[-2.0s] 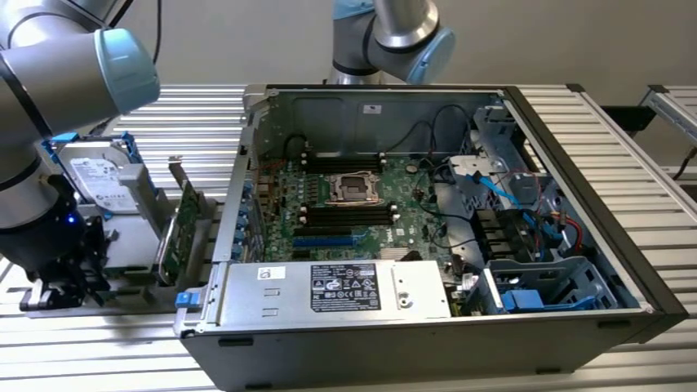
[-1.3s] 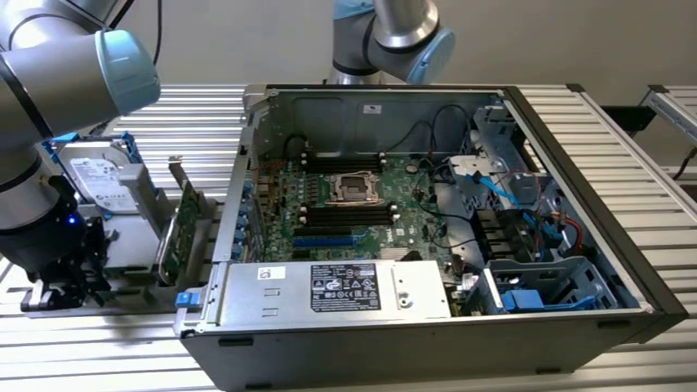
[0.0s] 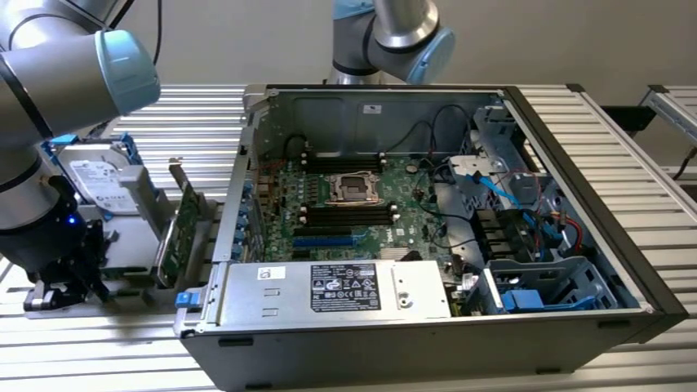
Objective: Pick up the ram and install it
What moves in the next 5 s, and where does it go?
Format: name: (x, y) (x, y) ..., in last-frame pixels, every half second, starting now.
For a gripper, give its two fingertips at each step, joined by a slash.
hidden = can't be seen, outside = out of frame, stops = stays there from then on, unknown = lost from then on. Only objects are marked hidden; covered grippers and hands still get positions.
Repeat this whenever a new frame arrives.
green RAM stick: (87, 292) (86, 292) (83, 290) (74, 285) (64, 278) (57, 270) (52, 260) (48, 246) (51, 235) (58, 227) (73, 224)
gripper: (99, 300)/(98, 303) (99, 300)/(98, 303) (97, 298)/(96, 301) (92, 293)/(90, 296) (83, 284)/(81, 287) (74, 275)/(73, 278) (72, 264)/(70, 267) (68, 252)/(66, 255) (67, 239)/(65, 242) (70, 228)/(68, 231) (75, 221)/(74, 224)

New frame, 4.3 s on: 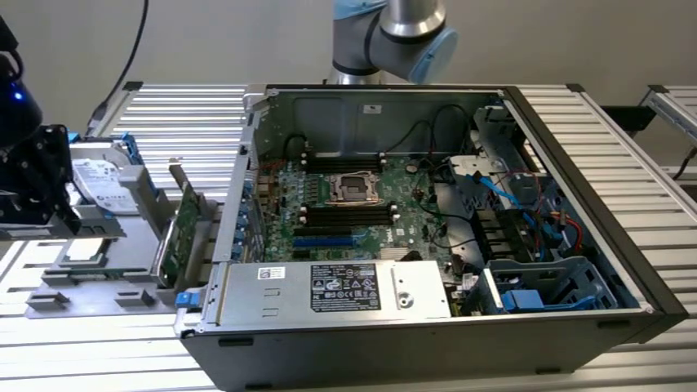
green RAM stick: (52, 229) (67, 225) (83, 222) (98, 218) (115, 214) (133, 210) (151, 205) (170, 200) (190, 196) (209, 191) (229, 187)
gripper: (69, 232)/(67, 235) (71, 223)/(70, 226) (88, 220)/(87, 223) (111, 219)/(110, 222) (134, 218)/(133, 221) (151, 214)/(151, 217) (165, 202)/(164, 205) (177, 190)/(177, 194) (196, 187)/(196, 190) (220, 186)/(220, 189) (244, 186)/(244, 189)

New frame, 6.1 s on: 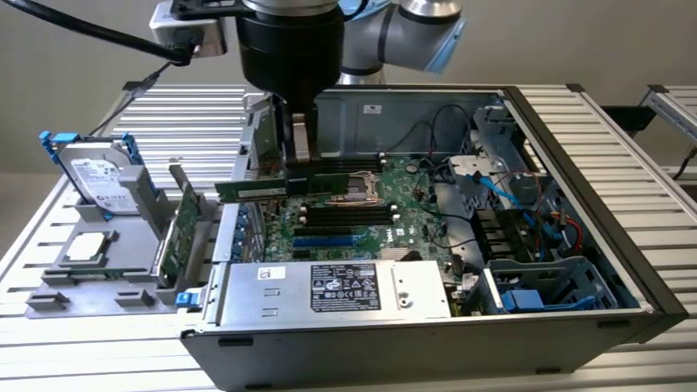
green RAM stick: (282, 188) (303, 187) (325, 186) (334, 184) (340, 183) (343, 184) (346, 183) (349, 181) (351, 180) stops
gripper: (295, 187)/(296, 190) (318, 187)/(318, 190) (338, 186)/(339, 189) (347, 183)/(348, 185) (351, 183)/(352, 185) (355, 184)/(356, 187) (357, 183)/(358, 185) (359, 180)/(360, 183) (360, 178)/(361, 180) stops

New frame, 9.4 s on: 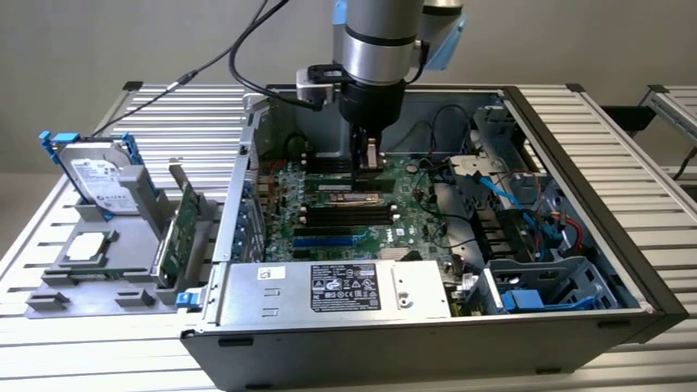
green RAM stick: (350, 186) (351, 190) (352, 193) (352, 195) (352, 197) (352, 199) (352, 202) stops
gripper: (358, 186)/(358, 187) (358, 190)/(358, 192) (359, 193)/(360, 194) (361, 195)/(361, 197) (361, 197)/(361, 199) (360, 200)/(361, 201) (360, 201)/(361, 203) (359, 204)/(360, 206) stops

